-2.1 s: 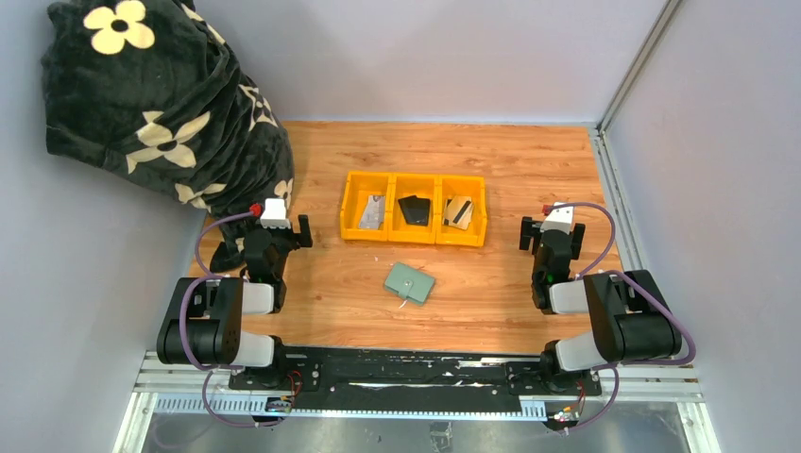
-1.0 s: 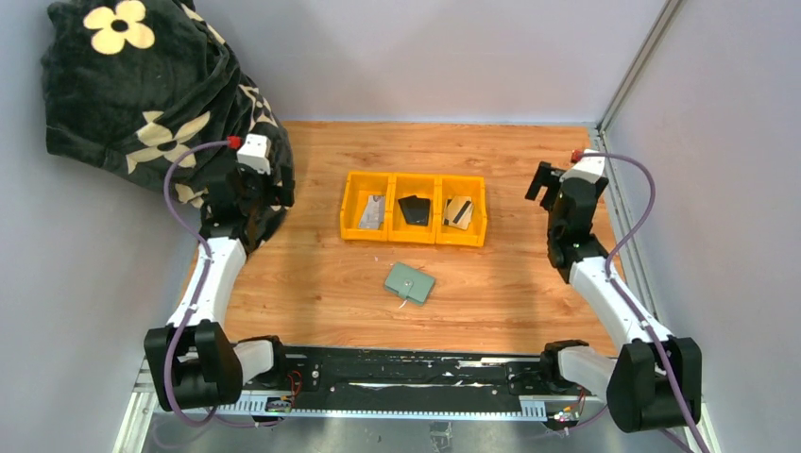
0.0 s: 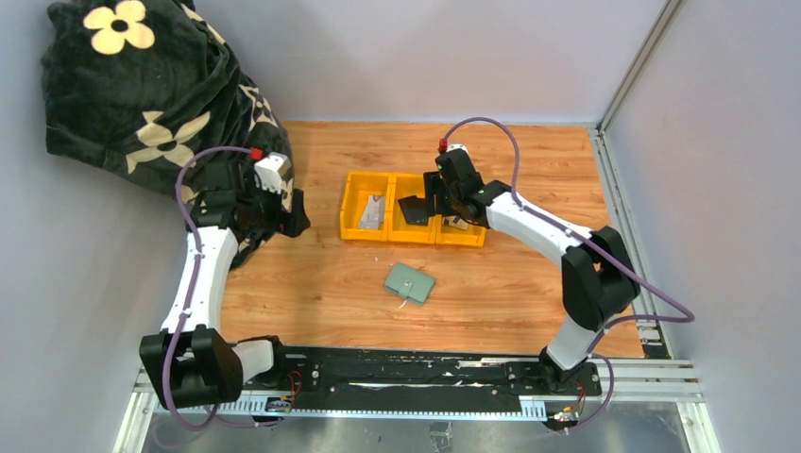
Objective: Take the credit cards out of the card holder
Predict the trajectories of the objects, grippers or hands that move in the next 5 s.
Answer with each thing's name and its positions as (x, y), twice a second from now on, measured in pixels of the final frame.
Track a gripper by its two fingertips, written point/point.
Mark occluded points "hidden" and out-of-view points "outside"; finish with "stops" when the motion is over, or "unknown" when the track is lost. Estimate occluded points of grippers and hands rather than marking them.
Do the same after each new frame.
green card holder: (409, 283) (409, 283) (409, 283) (409, 283) (409, 283) (409, 283) (406, 284) (401, 279) (381, 261) (357, 244) (349, 240)
robot's left gripper: (279, 210)/(310, 221) (296, 225)/(323, 242) (299, 233)/(324, 252) (301, 232)/(325, 254) (303, 231)/(326, 254) (302, 230)/(324, 254) (301, 228)/(323, 254) (303, 229)/(325, 254) (320, 236)/(340, 251) (330, 234)/(347, 242) (338, 239)/(341, 240)
robot's right gripper: (428, 207)/(451, 205) (421, 228)/(444, 223) (393, 282)/(421, 264) (400, 298)/(424, 277) (403, 300)/(426, 276) (409, 297)/(429, 270) (407, 306)/(426, 281) (398, 299)/(412, 281) (389, 278)/(405, 261) (353, 264)/(370, 244) (344, 270)/(367, 240)

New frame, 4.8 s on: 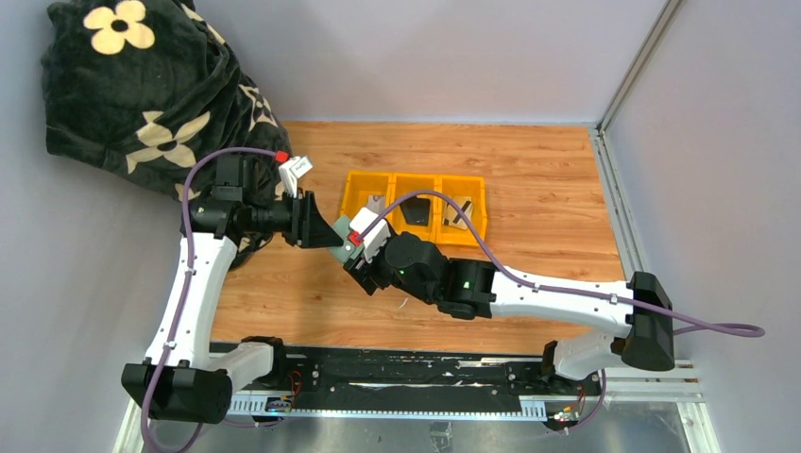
green card holder: (349, 240) (349, 240) (339, 220) (339, 214) (338, 214) (338, 214) (340, 213) (352, 228) (353, 240) (350, 229) (354, 223)
robot's left gripper: (336, 237)/(343, 240) (336, 235)/(338, 236) (325, 220)/(328, 221) (327, 217)/(330, 217) (327, 218)/(330, 219) (326, 215)/(330, 216) (326, 214)/(329, 215) (334, 222)/(336, 224) (336, 238)/(338, 242) (333, 237)/(342, 256) (336, 245)/(338, 250)
robot's right gripper: (348, 266)/(367, 242) (358, 250)/(381, 223) (332, 264)/(351, 248) (333, 239)/(351, 231) (328, 237)/(344, 231) (332, 230)/(333, 230) (323, 245)/(331, 237) (363, 219)/(383, 198) (353, 244)/(356, 237) (351, 228)/(352, 225) (357, 223)/(359, 220)

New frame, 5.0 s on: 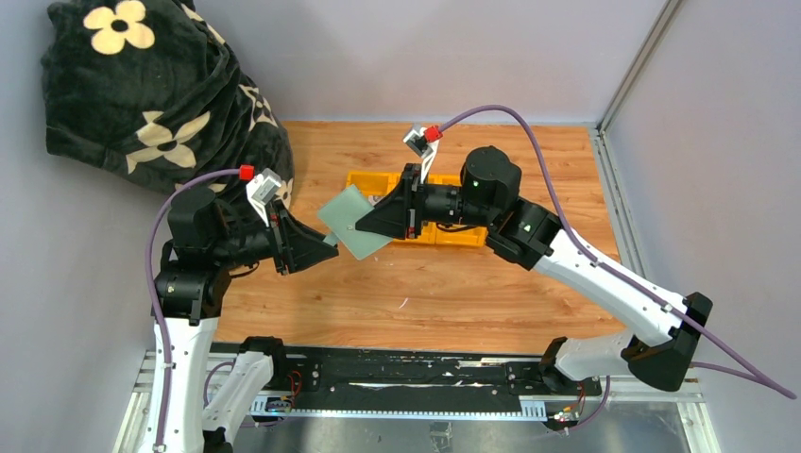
green card holder: (354, 223) (355, 224) (307, 248) (304, 250) (307, 246) (306, 240) (302, 235) (306, 237) (330, 233) (335, 243) (333, 255)
robot's left gripper: (336, 245)/(338, 250) (332, 239)/(332, 239) (309, 216)/(309, 216) (295, 216)/(295, 216) (299, 218)/(299, 218) (297, 217)/(297, 217) (292, 211)/(292, 211) (290, 208)/(290, 208) (290, 215)/(320, 244) (301, 226)/(320, 251) (321, 251)/(324, 258)
robot's right gripper: (357, 223)/(359, 220) (357, 226)/(359, 223) (355, 231)/(362, 218) (352, 248)/(362, 223) (323, 284)/(337, 247) (280, 296)/(297, 254) (275, 259)/(309, 226) (313, 238)/(313, 238) (347, 218)/(347, 218) (346, 250)/(346, 250) (341, 255)/(341, 255)

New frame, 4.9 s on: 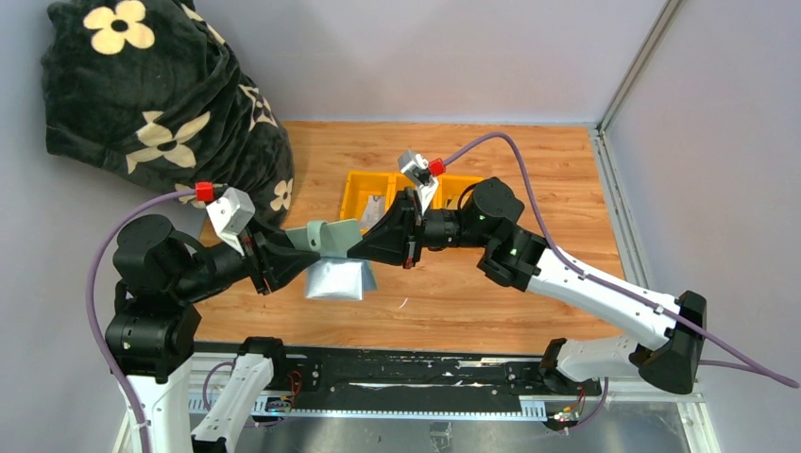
green card holder: (333, 258) (332, 249) (332, 241) (331, 233) (329, 234) (333, 245) (336, 252) (332, 256) (327, 250) (328, 238) (329, 228)
robot's left gripper: (313, 241)/(320, 253) (327, 250)/(327, 250) (328, 220)/(328, 220) (327, 215)/(327, 215) (329, 217)/(329, 217) (326, 220)/(326, 222) (313, 220)/(323, 244) (313, 254)/(318, 264) (321, 244)/(321, 244) (323, 225)/(323, 225) (321, 225)/(321, 225)
robot's right gripper: (347, 251)/(347, 251) (338, 264)/(336, 254) (362, 295)/(354, 275) (355, 260)/(355, 249) (343, 240)/(345, 220) (341, 235)/(341, 235) (349, 246)/(349, 246) (344, 245)/(344, 245) (338, 251)/(338, 246) (364, 282)/(360, 268) (361, 262)/(361, 252)

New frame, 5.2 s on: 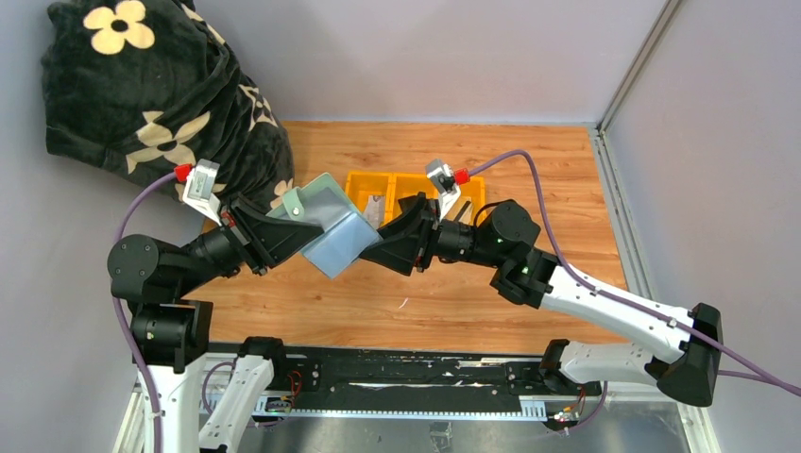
green card holder: (328, 226) (324, 228) (325, 230) (333, 229) (329, 227) (328, 225) (327, 227) (327, 230) (331, 240) (346, 252) (342, 262)
silver card with dark stripe: hidden hidden hidden hidden hidden hidden hidden hidden (318, 235) (334, 247) (329, 257)
robot's left gripper: (321, 225)/(321, 225) (321, 226)/(321, 226) (323, 229)/(323, 229) (322, 225)/(322, 225) (320, 225)/(320, 225) (320, 225)/(320, 225) (320, 225)/(320, 225) (321, 229)/(321, 229) (325, 233)/(325, 233) (302, 219)/(310, 234) (324, 249)/(330, 270)
robot's right gripper: (360, 252)/(361, 240) (345, 236)/(350, 218) (339, 241)/(340, 222) (366, 273)/(364, 256) (367, 258)/(366, 252) (362, 251)/(364, 239) (348, 236)/(353, 216) (335, 239)/(338, 215) (332, 228)/(332, 227) (349, 240)/(349, 239) (338, 254)/(338, 253)

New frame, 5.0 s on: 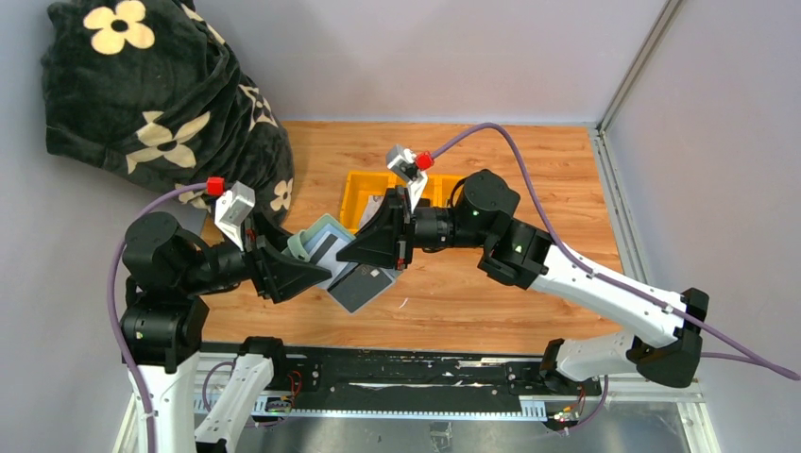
green card holder: (342, 263) (340, 266) (337, 257) (341, 254) (337, 246) (334, 237) stops
silver card with dark stripe: (328, 258) (326, 264) (327, 258) (328, 254) (326, 247) (323, 240) (322, 236) (324, 237) (326, 240) (332, 244) (338, 245)
robot's left gripper: (325, 251)/(330, 271) (327, 271)/(328, 274) (329, 257)/(329, 257) (327, 243)/(329, 253) (329, 246)/(329, 246) (321, 224)/(322, 225) (321, 221)/(321, 221) (323, 219)/(323, 220) (321, 221)/(322, 221) (324, 227)/(324, 227) (324, 227)/(324, 228)
robot's right gripper: (337, 254)/(337, 253) (333, 266)/(333, 264) (348, 275)/(346, 261) (354, 274)/(353, 271) (357, 281)/(354, 264) (386, 225)/(387, 208) (342, 244)/(343, 236) (335, 246)/(335, 240) (327, 245)/(327, 245) (337, 251)/(336, 250) (338, 250)/(338, 250)

